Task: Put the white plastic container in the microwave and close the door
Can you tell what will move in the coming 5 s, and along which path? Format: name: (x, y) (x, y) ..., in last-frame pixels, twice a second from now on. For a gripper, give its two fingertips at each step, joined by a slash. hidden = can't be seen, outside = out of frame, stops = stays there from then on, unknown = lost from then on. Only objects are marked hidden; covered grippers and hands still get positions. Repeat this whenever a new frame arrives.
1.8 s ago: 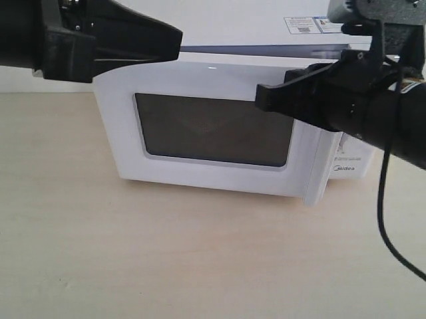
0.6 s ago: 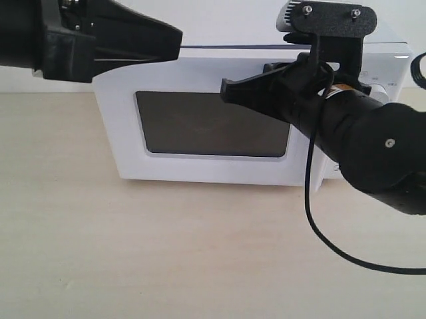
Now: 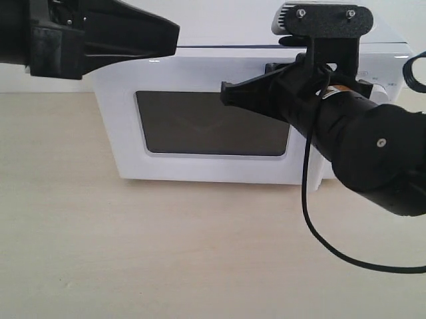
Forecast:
robot's left gripper: (176, 36)/(178, 38) (176, 37)/(178, 39) (174, 34)/(177, 36) outside outside outside outside outside outside outside outside
robot's right gripper: (274, 71)/(275, 71) (276, 66)/(276, 66) (296, 36)/(297, 36) (389, 30)/(390, 30) outside stops

